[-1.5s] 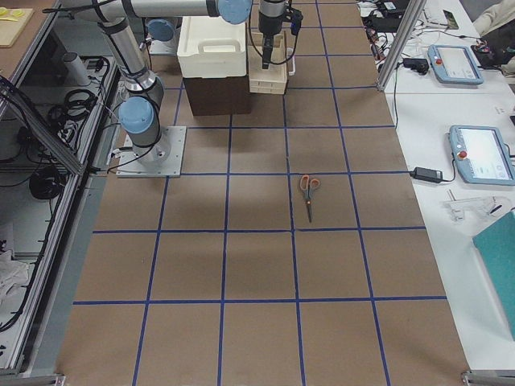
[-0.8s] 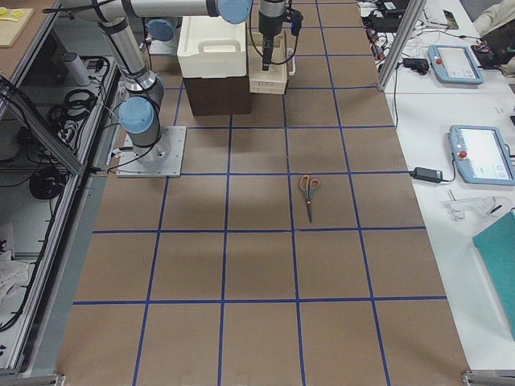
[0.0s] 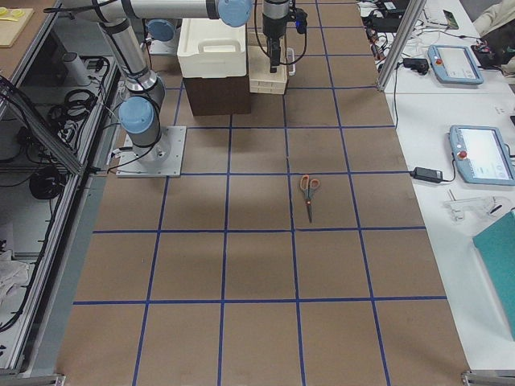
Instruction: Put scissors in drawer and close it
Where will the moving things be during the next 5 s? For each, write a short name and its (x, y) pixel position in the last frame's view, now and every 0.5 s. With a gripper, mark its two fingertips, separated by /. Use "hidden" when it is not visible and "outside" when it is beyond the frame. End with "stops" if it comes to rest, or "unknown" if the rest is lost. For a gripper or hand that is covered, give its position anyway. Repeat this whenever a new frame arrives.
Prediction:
orange-handled scissors: (309, 194) (309, 194) (309, 194) (309, 194) (309, 194) (309, 194) (309, 194) (309, 194) (308, 194) (309, 185) (310, 173)
robot's right gripper: (270, 56)/(273, 72) (272, 60)/(277, 76) (280, 86)/(293, 102) (290, 124)/(315, 133) (295, 165)/(321, 169) (297, 183)/(320, 185) (297, 191)/(319, 193) (296, 195)/(318, 197) (298, 198)/(314, 200) (302, 199)/(310, 200) (307, 190)/(315, 190)

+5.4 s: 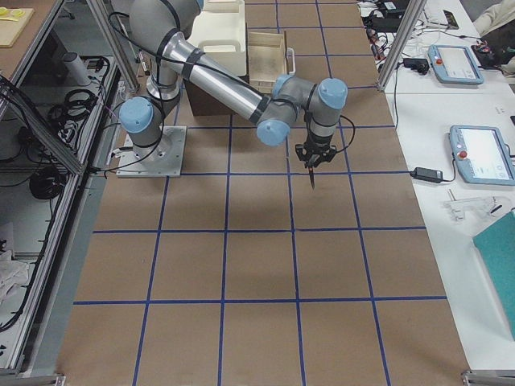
orange-handled scissors: (311, 160) (304, 122) (294, 84) (282, 71) (271, 58) (266, 54) (266, 56) stops
robot's right gripper: (306, 163)/(314, 163) (297, 120)/(306, 120) (287, 85)/(295, 85) (272, 61)/(279, 62) (262, 56)/(269, 57) (262, 58)/(268, 59) (262, 57)/(269, 58) (262, 56)/(269, 57) (261, 54)/(273, 56) (268, 44)/(287, 49) (279, 39)/(291, 50)

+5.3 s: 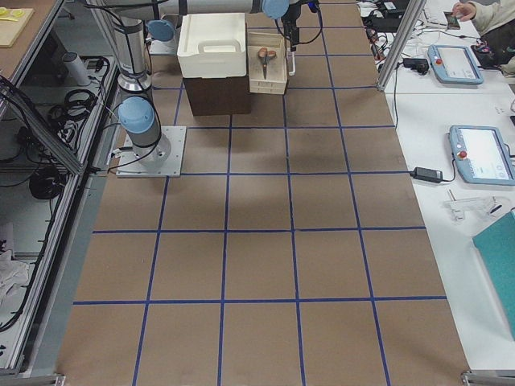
wooden drawer with white handle: (267, 63) (267, 63) (267, 63) (267, 63) (267, 63) (267, 63) (267, 63) (267, 63) (264, 63) (253, 62) (244, 61)
robot's left gripper: outside outside outside outside outside/(298, 9) (302, 29)/(306, 41) (304, 48)/(307, 60) (298, 53)/(300, 66) (292, 52)/(293, 65) (283, 50)/(284, 63) (269, 49)/(270, 62)
robot's right gripper: (286, 37)/(293, 51) (294, 43)/(295, 58) (288, 43)/(288, 58) (286, 43)/(285, 58) (286, 40)/(286, 56) (286, 40)/(286, 56) (287, 41)/(286, 57) (288, 44)/(287, 60) (288, 42)/(286, 58) (286, 41)/(284, 57) (283, 42)/(281, 58)

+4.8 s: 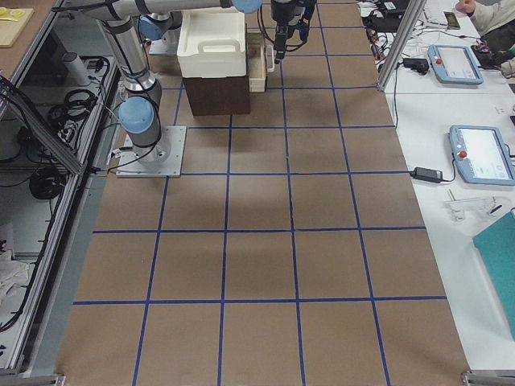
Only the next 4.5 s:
wooden drawer with white handle: (246, 61) (239, 60) (233, 60) stops
robot's left gripper: (274, 50)/(275, 63) (262, 47)/(263, 61) (255, 50)/(256, 63) (255, 50)/(256, 63) (273, 45)/(275, 57) (275, 8)/(277, 19) outside outside stops

